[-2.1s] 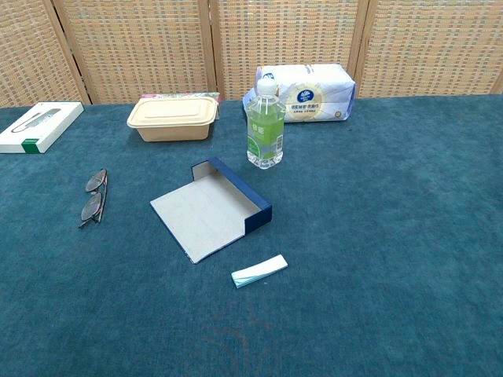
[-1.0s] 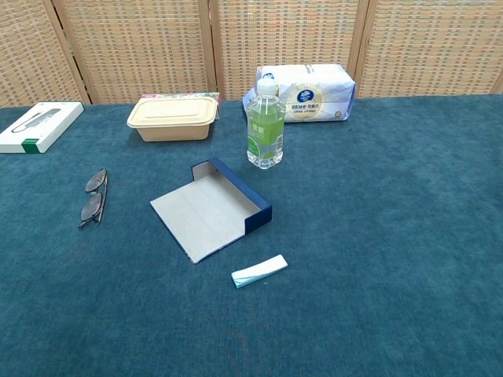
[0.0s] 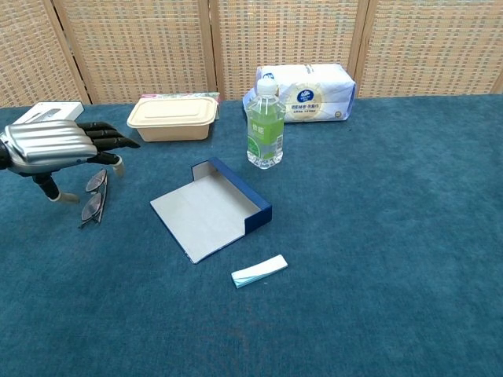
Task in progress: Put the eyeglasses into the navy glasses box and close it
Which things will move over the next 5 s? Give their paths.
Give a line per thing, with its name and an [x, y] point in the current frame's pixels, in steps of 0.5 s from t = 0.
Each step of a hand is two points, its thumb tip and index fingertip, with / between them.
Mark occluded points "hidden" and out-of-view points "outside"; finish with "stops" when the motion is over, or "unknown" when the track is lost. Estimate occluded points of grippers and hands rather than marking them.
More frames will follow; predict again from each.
thin-framed eyeglasses: [95, 197] [95, 198] [83, 195] [112, 174] [182, 185] [211, 190] [214, 195] [220, 203] stops
silver and black robot hand: [79, 200]/[120, 175] [85, 201]/[103, 188] [81, 196]/[82, 188] [108, 175]/[108, 168] [178, 184]/[179, 176] [207, 187]/[208, 180] [208, 192]/[213, 184] [208, 203]/[253, 158] [199, 199]/[258, 136] [201, 219]/[265, 153] [207, 228]/[273, 165]

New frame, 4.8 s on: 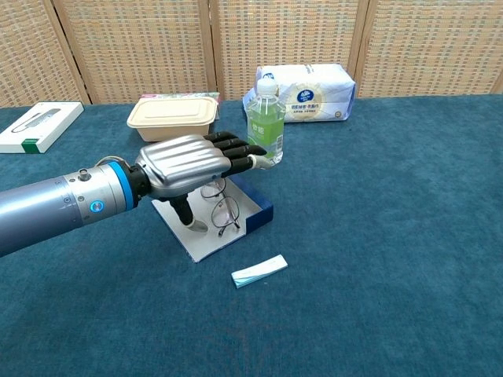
silver and black robot hand: [207, 229]/[273, 165] [209, 225]/[274, 164] [217, 221]/[281, 162] [219, 216]/[282, 157] [188, 216]/[241, 166] [156, 221]/[200, 181] [155, 225]/[195, 189] [161, 227]/[197, 195] [168, 220]/[195, 204] [179, 207]/[199, 200] [178, 201]/[194, 195]

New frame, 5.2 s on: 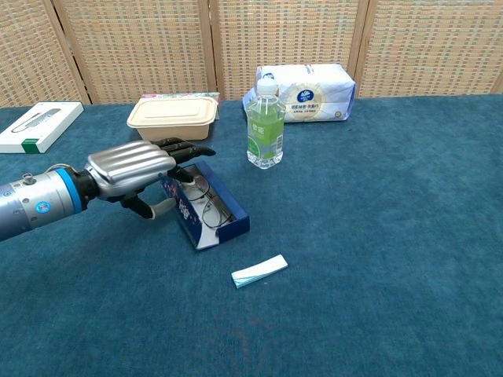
thin-framed eyeglasses: [207, 202] [159, 212] [144, 219] hidden hidden hidden hidden hidden hidden hidden hidden
navy glasses box: [204, 205] [156, 213] [142, 219] [150, 219] [157, 218] [157, 218] [157, 218] [158, 219] [158, 220] [152, 221] [152, 221]
silver and black robot hand: [175, 201]/[189, 194] [125, 199]/[140, 192] [117, 199]/[133, 194] [133, 200]/[160, 183] [144, 200]/[188, 165] [124, 212]/[186, 152] [114, 228]/[183, 180] [141, 234]/[196, 201] [145, 235]/[185, 205] [107, 212]/[173, 159] [0, 114]/[40, 65]

